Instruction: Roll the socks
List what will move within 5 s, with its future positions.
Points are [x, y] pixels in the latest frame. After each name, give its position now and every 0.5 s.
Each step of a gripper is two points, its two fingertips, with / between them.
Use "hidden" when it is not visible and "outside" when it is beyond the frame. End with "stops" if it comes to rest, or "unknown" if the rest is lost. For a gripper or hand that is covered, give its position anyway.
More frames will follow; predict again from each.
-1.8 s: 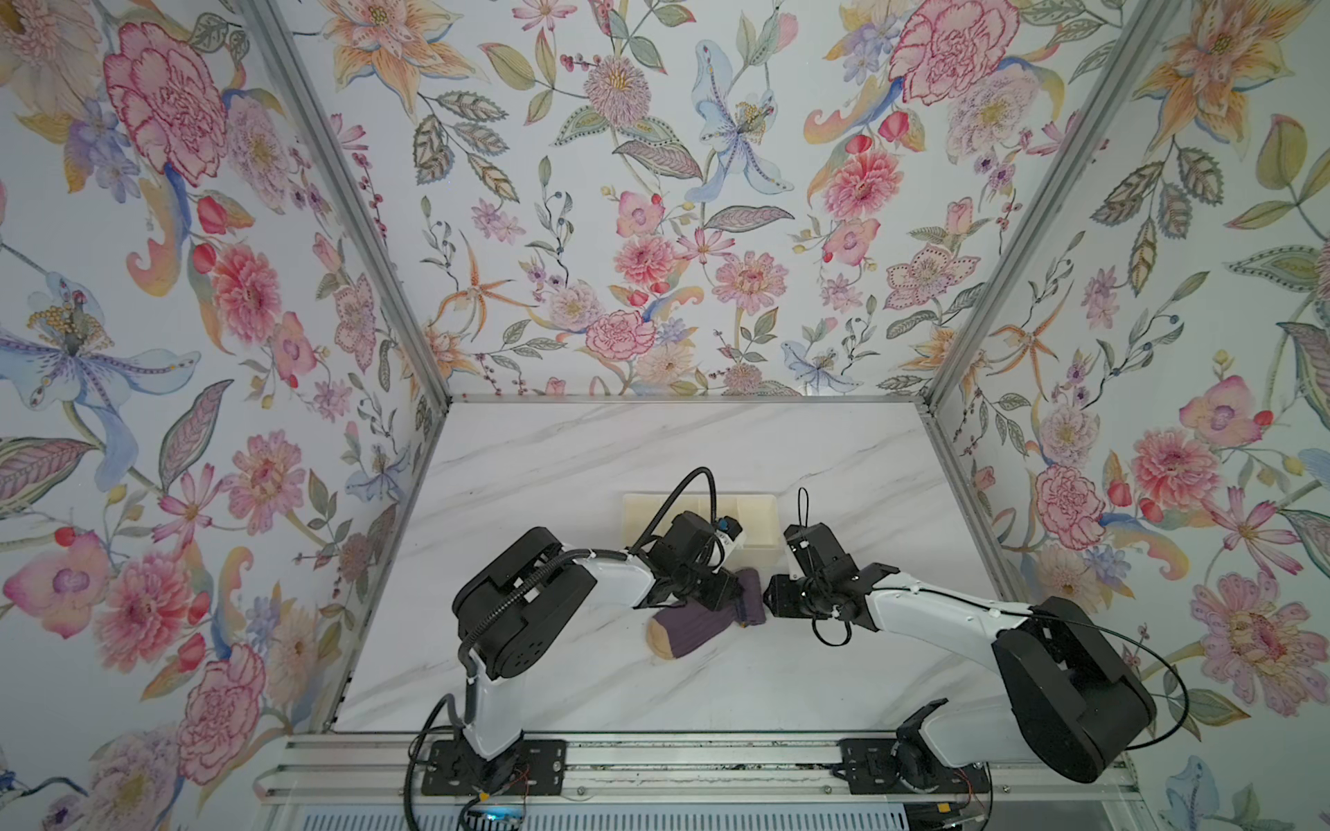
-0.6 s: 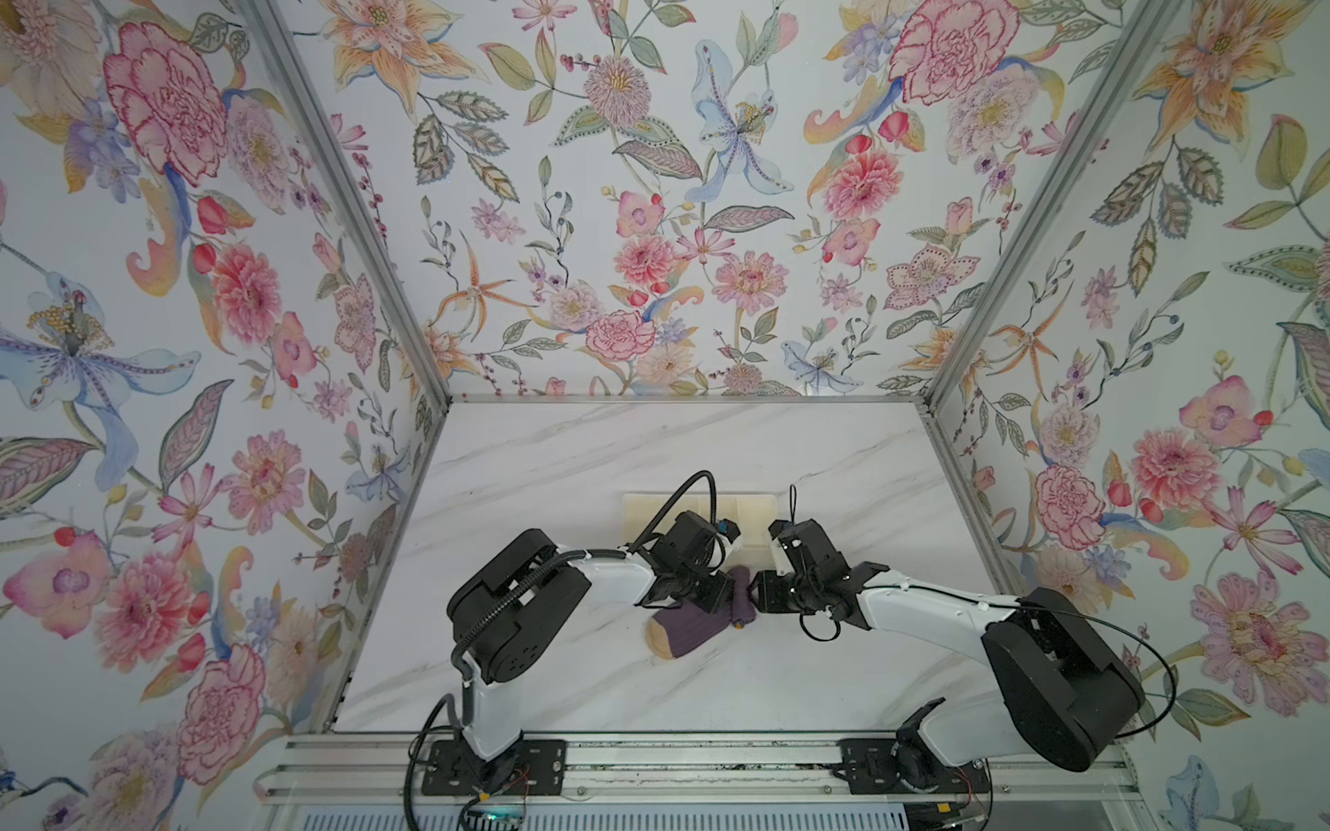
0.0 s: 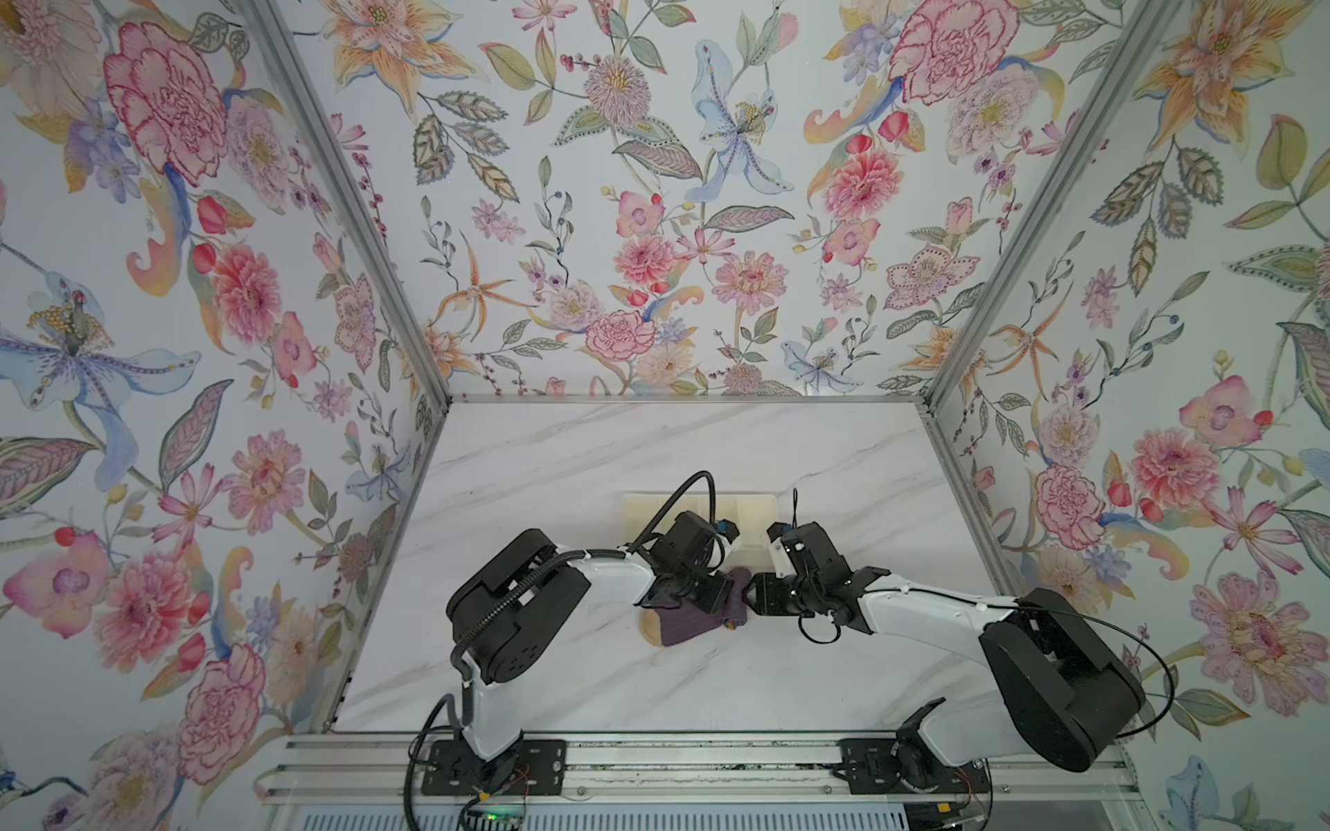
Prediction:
purple sock with tan toe: [698, 609] [696, 607] [691, 608] [685, 608] [681, 607] [678, 606] [675, 605] [673, 605] stops
robot's left gripper: [733, 596]/[734, 596] [731, 599]/[732, 600] [729, 602]/[730, 602] [718, 600]/[720, 601] [708, 595]/[710, 597] [702, 583]/[703, 584] [687, 592]/[688, 592] [681, 597]/[682, 598] [681, 595]/[682, 596] stops
robot's right gripper: [740, 596]/[758, 597] [737, 601]/[753, 603] [735, 603]/[751, 605] [732, 600]/[749, 601] [724, 600]/[741, 599] [724, 602]/[741, 599] [721, 598]/[738, 595] [715, 598]/[733, 594] [710, 596]/[728, 591] [704, 595]/[721, 589] [698, 596]/[716, 589]

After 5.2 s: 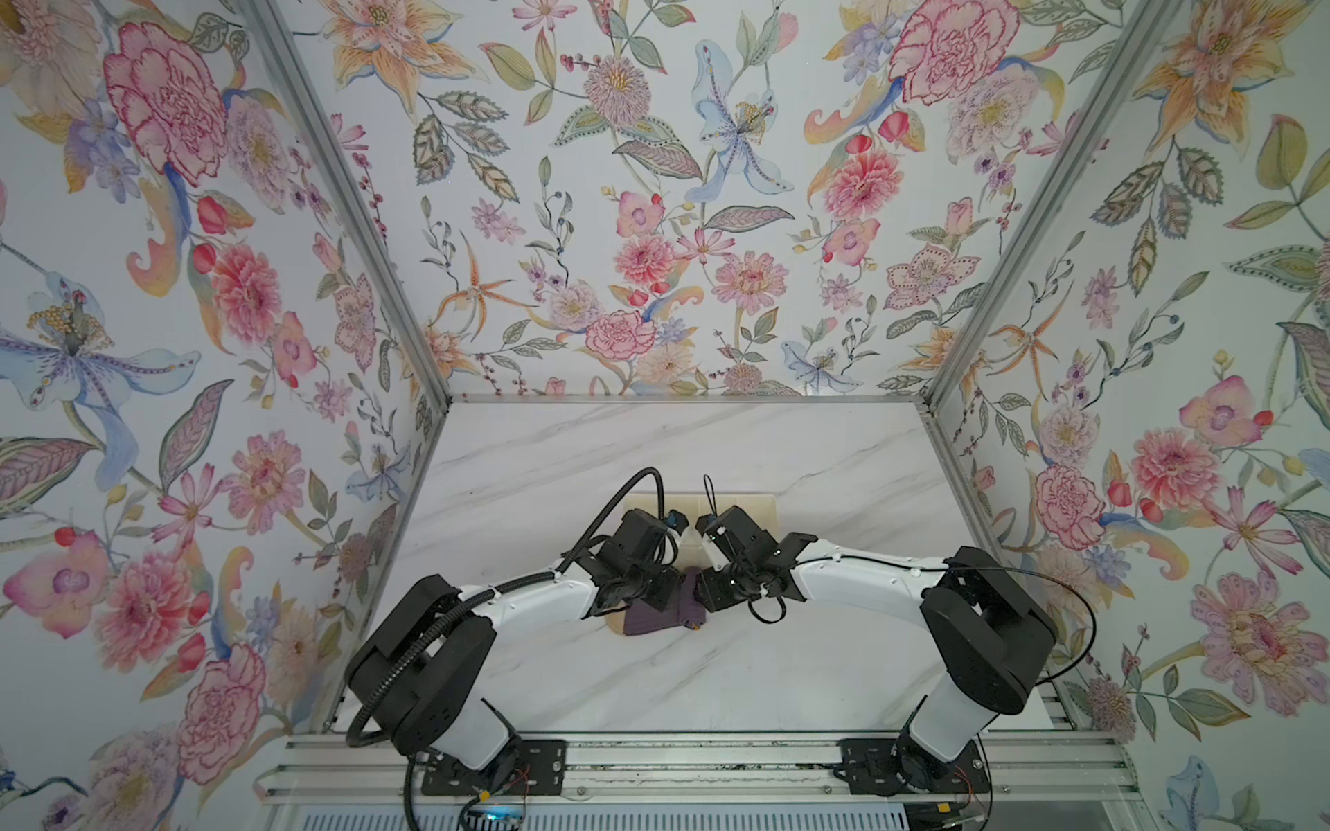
robot's right gripper: [695, 596]/[713, 590] [693, 598]/[711, 591] [695, 598]/[713, 592] [704, 593]/[718, 590] [696, 593]/[701, 593] [688, 607]/[692, 606] [689, 617]/[693, 616] [697, 605]/[707, 603] stops

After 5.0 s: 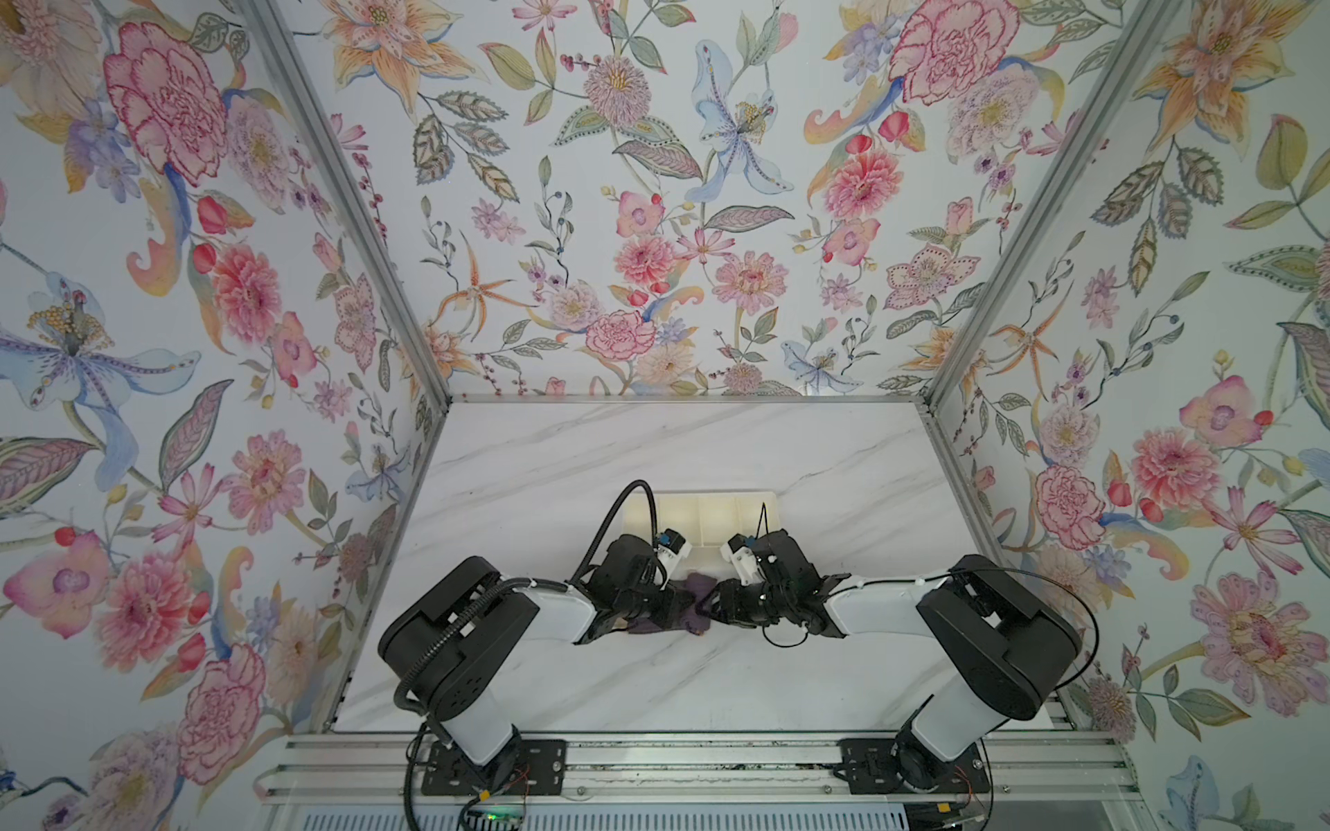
robot's left gripper: [693, 601]/[693, 602] [693, 601]/[693, 602] [693, 601]/[694, 602] [686, 600]/[689, 601] [662, 609]/[663, 610] [660, 601]/[661, 602] [654, 604]/[655, 604] [658, 604]/[659, 604] [662, 605]/[663, 605] [685, 596]/[686, 597] [697, 602]/[698, 602]

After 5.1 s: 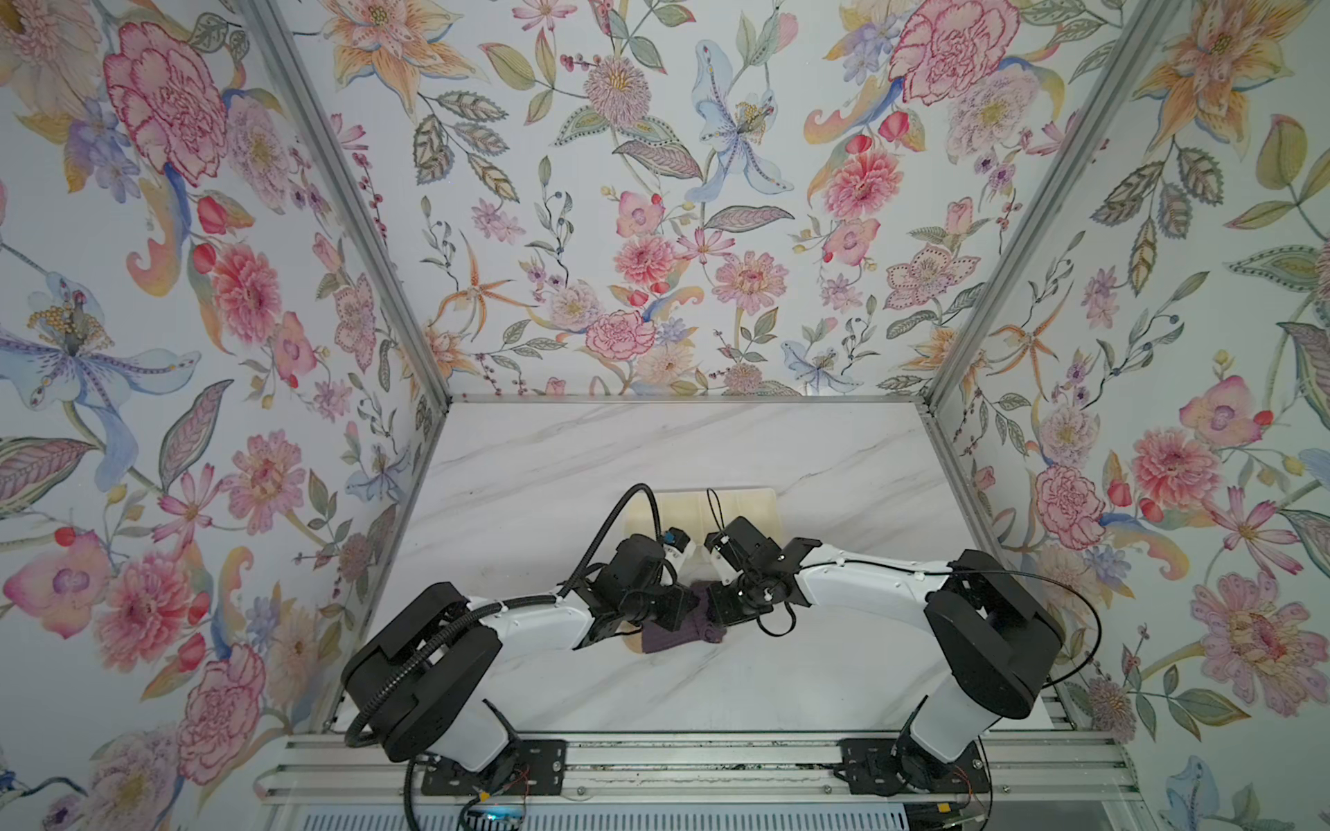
robot's right gripper: [711, 618]/[716, 616] [710, 619]/[715, 618] [711, 619]/[719, 617] [729, 613]/[745, 610] [741, 614]/[757, 612] [728, 611]/[744, 608] [724, 608]/[740, 605] [718, 600]/[734, 597] stops

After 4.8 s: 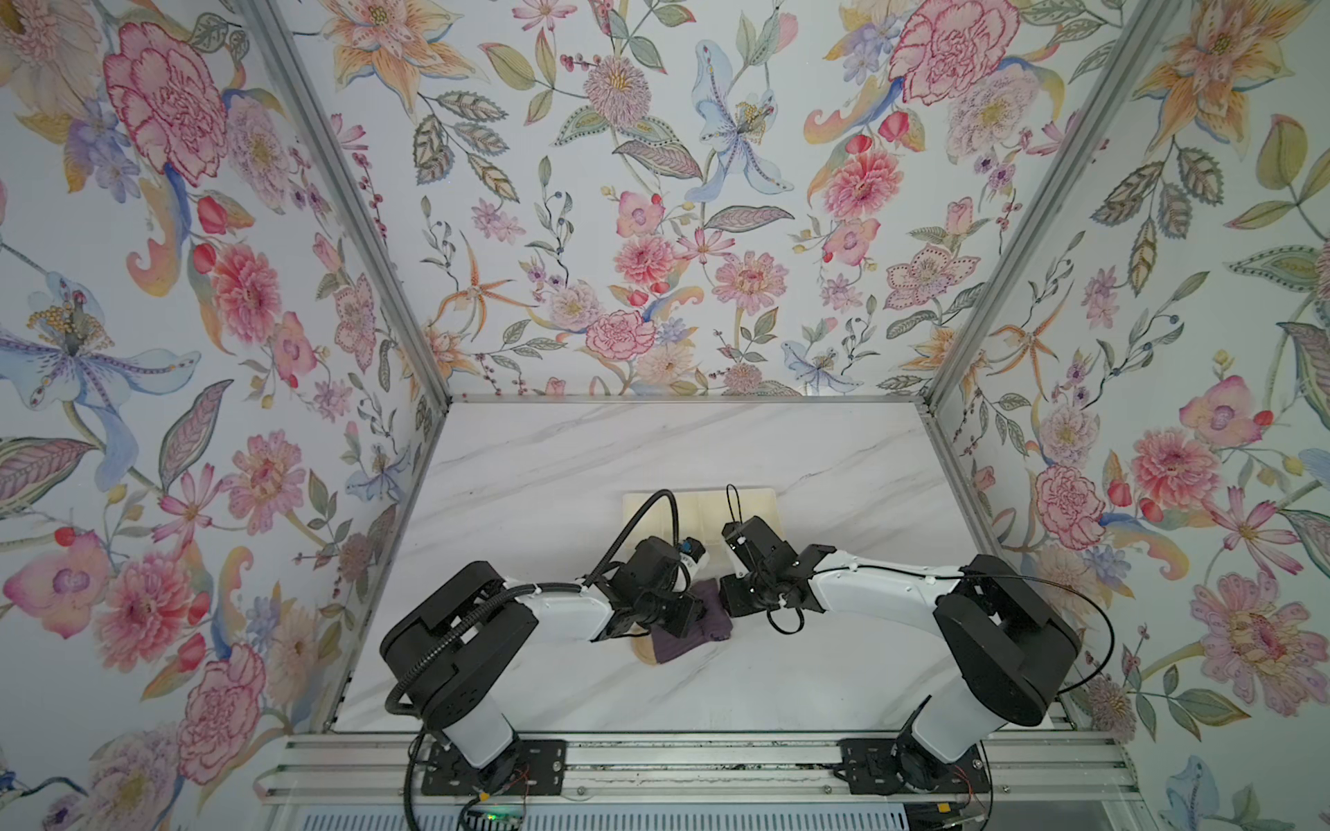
purple sock with tan toe: [684, 621] [682, 623] [675, 621] [670, 612] [667, 609] [664, 607] stops
robot's left gripper: [703, 613]/[704, 614] [695, 616]/[696, 616] [690, 616]/[691, 617] [683, 612]/[684, 613] [683, 612]/[684, 613] [677, 605]/[678, 605] [666, 603]/[671, 605] [651, 596]/[653, 597] [645, 601]/[646, 602] [648, 598]/[649, 599] [662, 590]/[663, 590]
robot's right gripper: [719, 601]/[734, 597] [707, 599]/[721, 595] [700, 604]/[713, 601] [688, 616]/[701, 614] [685, 615]/[697, 613] stops

